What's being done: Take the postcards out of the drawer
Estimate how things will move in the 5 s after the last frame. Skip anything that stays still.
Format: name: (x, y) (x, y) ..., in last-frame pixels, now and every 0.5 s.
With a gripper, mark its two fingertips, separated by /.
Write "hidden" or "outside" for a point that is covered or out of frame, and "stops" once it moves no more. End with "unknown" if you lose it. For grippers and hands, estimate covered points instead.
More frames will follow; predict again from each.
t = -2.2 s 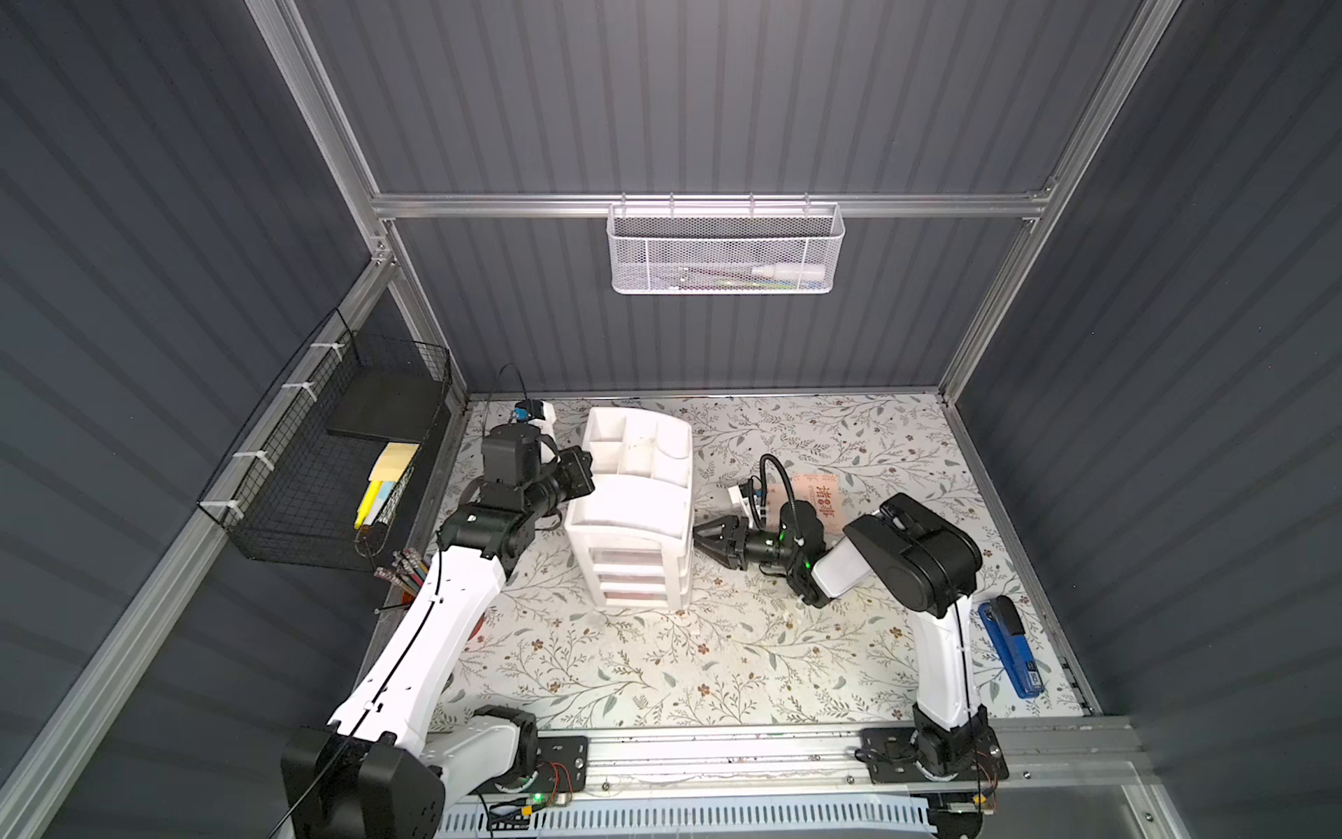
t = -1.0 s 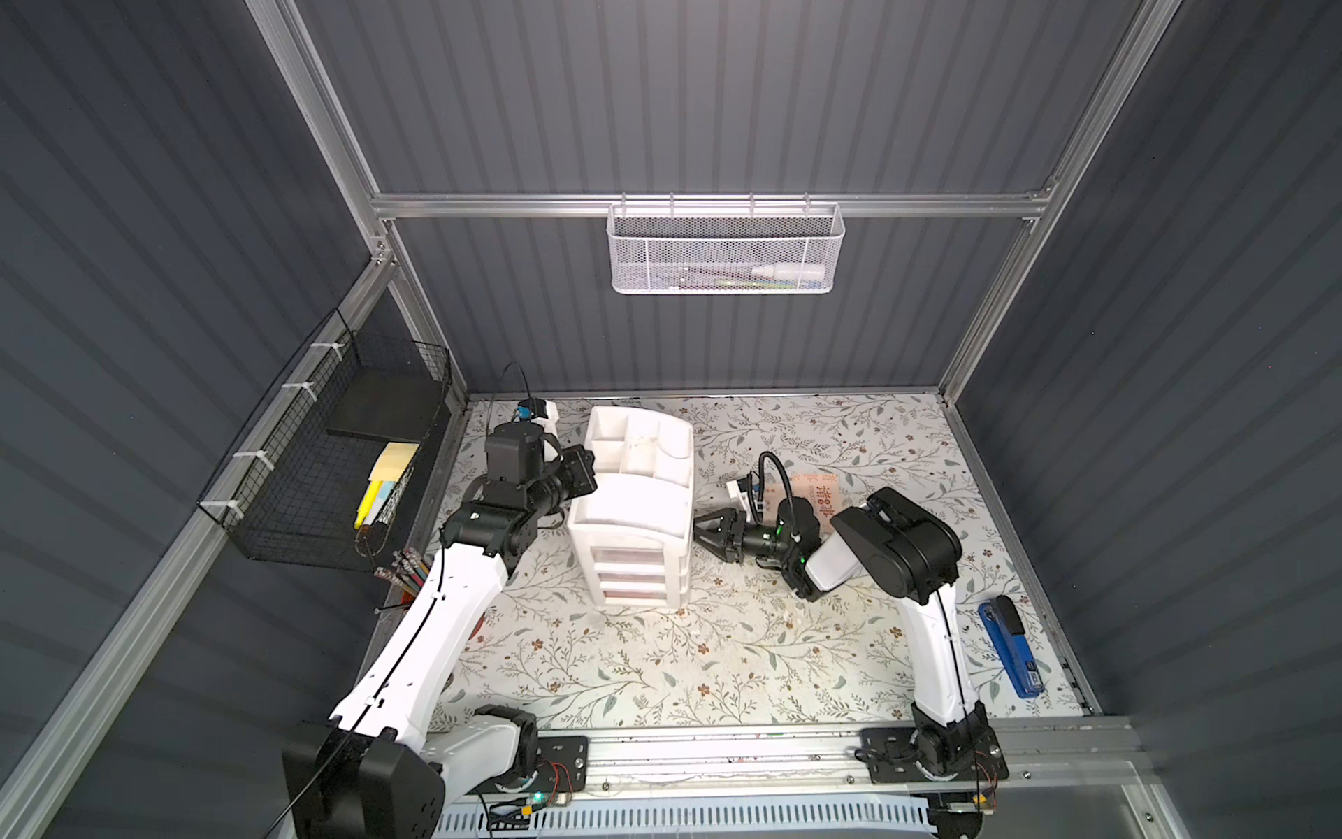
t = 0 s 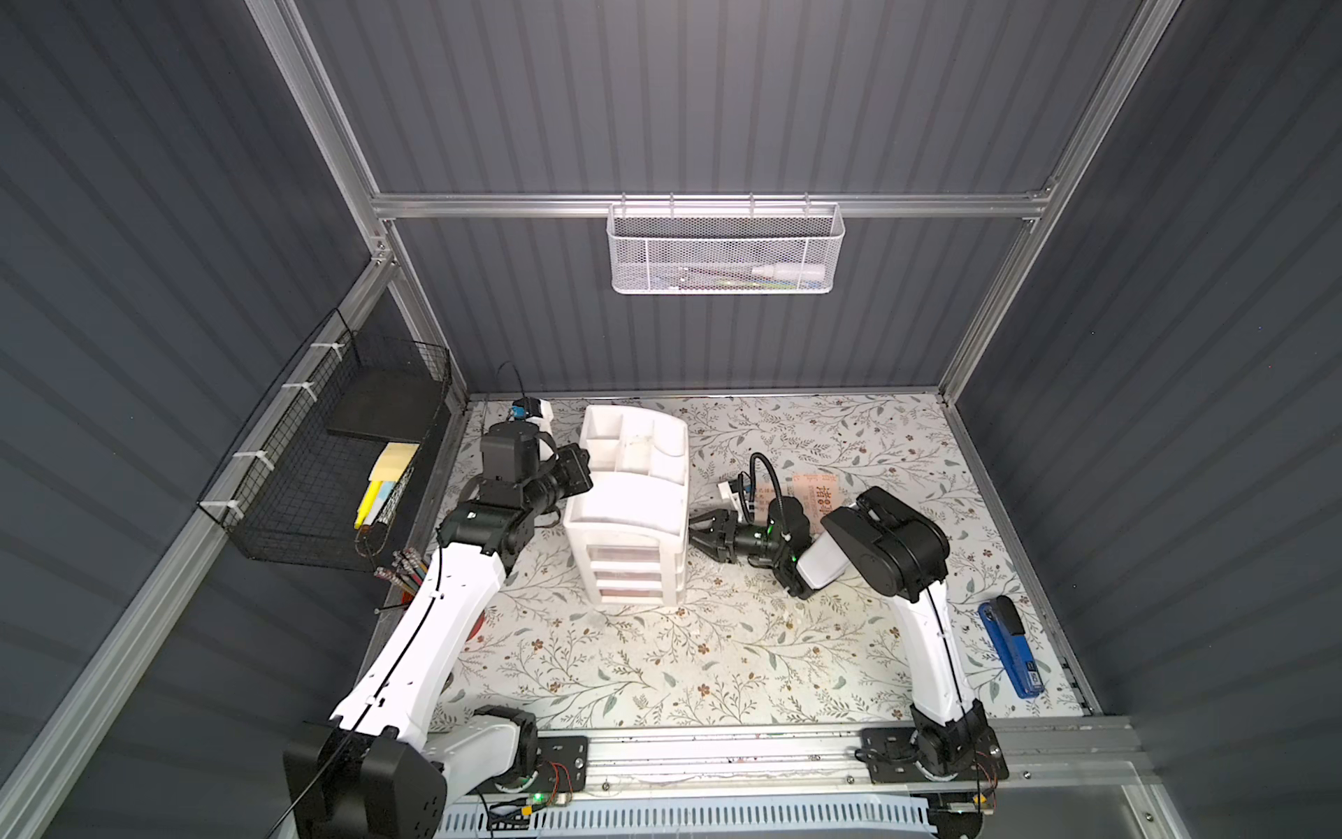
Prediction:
robot's right gripper: (679, 527)/(683, 538) (681, 530)/(685, 541) (685, 526)/(689, 537) (687, 524)/(691, 536) (691, 518)/(695, 530) (694, 514)/(698, 526) (701, 505)/(705, 517) (707, 503)/(710, 515) (707, 503)/(709, 514) (701, 497)/(703, 510) (700, 493)/(702, 507)

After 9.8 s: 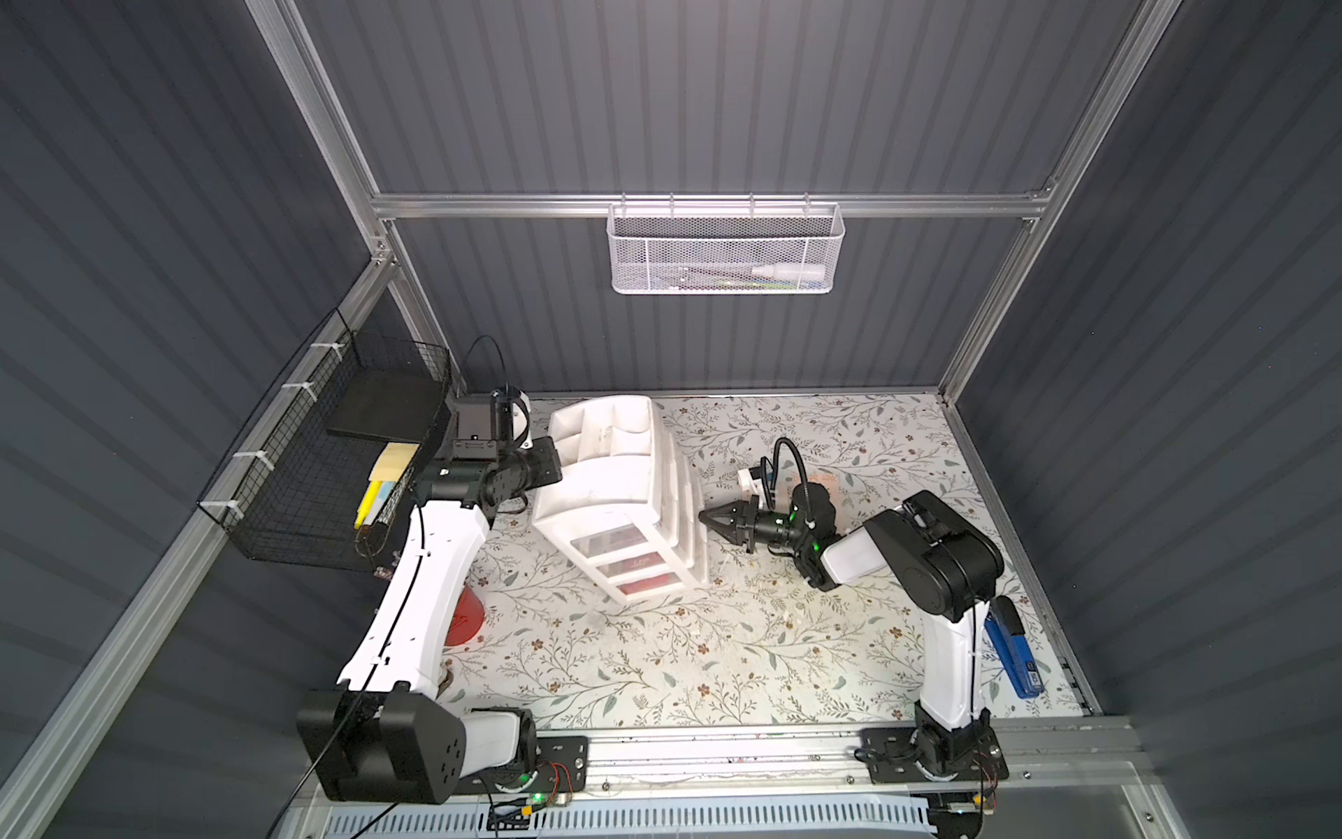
white drawer organizer: (621, 501) (619, 501) (616, 500) (612, 500) (599, 501) (588, 501) (593, 499) stops
clear plastic drawer: (614, 501) (612, 501) (610, 500) (606, 500) (597, 506) (588, 507) (593, 505) stops
robot's right gripper: (698, 516)/(699, 517) (698, 516)/(698, 517) (698, 516)/(698, 516) (691, 511)/(691, 512) (693, 498)/(693, 499) (693, 506)/(693, 511) (673, 523)/(679, 538) (667, 523)/(674, 540) (658, 512)/(664, 528) stops

